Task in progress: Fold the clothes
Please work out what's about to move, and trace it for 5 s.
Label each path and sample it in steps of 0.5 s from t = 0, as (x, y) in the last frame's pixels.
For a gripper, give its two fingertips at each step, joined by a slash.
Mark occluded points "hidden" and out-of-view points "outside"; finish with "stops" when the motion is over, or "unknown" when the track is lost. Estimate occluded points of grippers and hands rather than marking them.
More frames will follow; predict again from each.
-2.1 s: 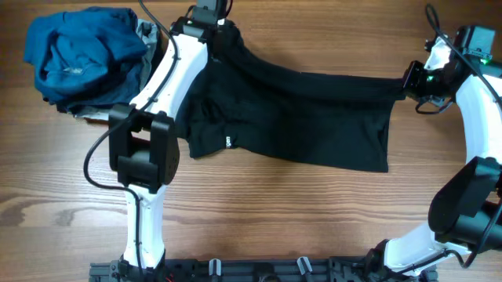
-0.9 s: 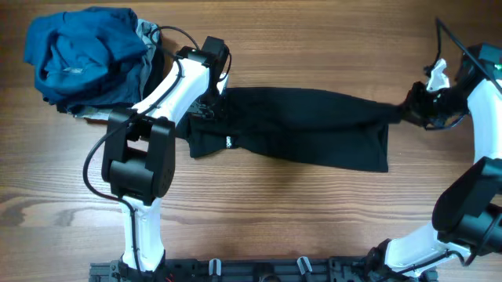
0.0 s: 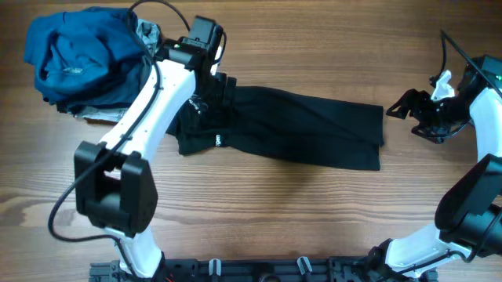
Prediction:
black shirt with white logo: (273, 126) (271, 126) (276, 126) (289, 125) (270, 121) (263, 121) stops
robot's left gripper: (190, 94)/(227, 99) (169, 95)/(207, 86) (169, 93)/(208, 84) (170, 91)/(208, 82) (170, 91)/(208, 82) (170, 91)/(208, 82) (170, 91)/(208, 82) (170, 91)/(208, 82) (170, 92)/(208, 83) (168, 91)/(206, 82) (162, 88)/(200, 78)
robot's right gripper: (389, 113)/(412, 130) (366, 126)/(388, 135) (362, 135)/(377, 140) (402, 140)/(403, 140) (354, 118)/(355, 119) (296, 114)/(311, 116) (302, 125)/(319, 127) (263, 146)/(277, 145) (257, 117)/(275, 116) (313, 110)/(325, 115) (280, 78)/(292, 81)

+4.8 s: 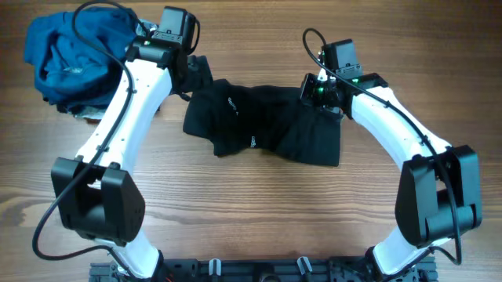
black shirt with white logo: (263, 121) (263, 121) (263, 121) (261, 119) (258, 117) (257, 116) (266, 118) (275, 120) stops
robot's left gripper: (163, 89)/(201, 80) (162, 94)/(200, 84) (173, 109)/(200, 103) (194, 114)/(194, 114) (186, 82)/(186, 82) (209, 81)/(209, 81) (307, 115)/(307, 115) (301, 92)/(333, 111) (187, 58)/(226, 53) stops
robot's right gripper: (303, 94)/(303, 94) (283, 81)/(315, 89) (309, 99)/(340, 106) (311, 102)/(342, 109) (326, 119)/(327, 119) (306, 132)/(306, 132) (302, 130)/(302, 130) (355, 85)/(361, 91) (289, 114)/(302, 112) (289, 120)/(289, 120) (322, 114)/(329, 115)

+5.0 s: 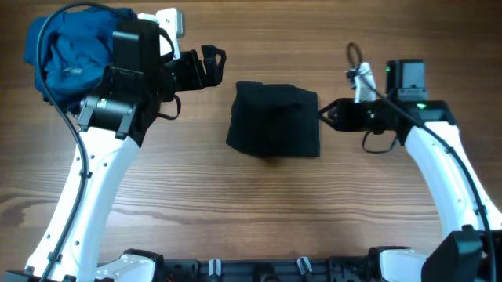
robot's left gripper: (184, 59)/(224, 56) (180, 60)/(220, 56) (179, 60)/(219, 55) (177, 60)/(217, 56) (176, 63)/(217, 59) (176, 63)/(216, 58) (178, 65)/(218, 60) (178, 65)/(218, 60) (178, 65)/(218, 60) (178, 68)/(218, 63) (177, 63)/(218, 59)
robot's right gripper: (322, 114)/(329, 115) (272, 122)/(278, 117) (307, 117)/(307, 117) (289, 103)/(305, 110) (275, 90)/(287, 100) (306, 101)/(325, 111) (305, 120)/(322, 126) (278, 128)/(292, 133) (281, 114)/(282, 114) (295, 107)/(295, 107) (274, 110)/(296, 105)

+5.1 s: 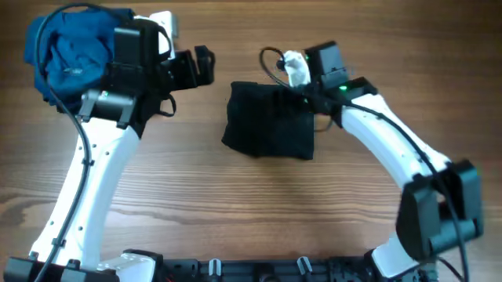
black shirt with white logo: (269, 121) (269, 122) (285, 122) (296, 122) (297, 122) (298, 122) (291, 112) (277, 96) (176, 50) (75, 13) (70, 34)
robot's left gripper: (173, 63)/(213, 58) (136, 66)/(175, 54) (136, 66)/(175, 54) (139, 68)/(178, 56) (155, 77)/(192, 67) (209, 97)/(242, 92) (254, 119)/(281, 118) (277, 110)/(279, 110) outside (46, 6)/(46, 2) (68, 79)/(67, 40)
robot's right gripper: (263, 103)/(285, 95) (245, 108)/(246, 107) (314, 102)/(314, 102) (317, 90)/(319, 90) (301, 116)/(301, 116) (309, 66)/(340, 69) (312, 82)/(344, 84) (318, 74)/(351, 77) (320, 73)/(353, 76) (320, 75)/(353, 80) (319, 75)/(351, 80)

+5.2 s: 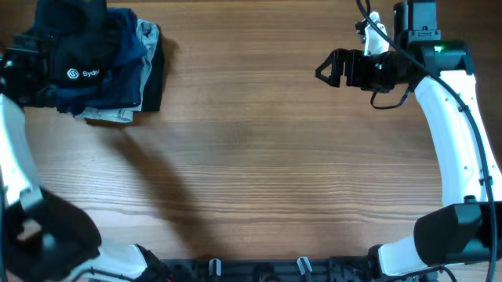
robot's left gripper: (56, 84)/(54, 43) (62, 116)/(80, 77) (75, 177)/(122, 155) (74, 178)/(121, 155) (96, 127)/(150, 135) (109, 137)/(157, 140) (128, 150)/(168, 149) stops
robot's right gripper: (318, 74)/(351, 79) (317, 51)/(350, 38) (329, 36)/(368, 20) (329, 36)/(368, 20) (329, 36)/(368, 20) (329, 36)/(368, 20) (329, 36)/(368, 20) (329, 36)/(368, 20) (376, 2)/outside (356, 133)/(399, 128) (350, 146)/(391, 141)

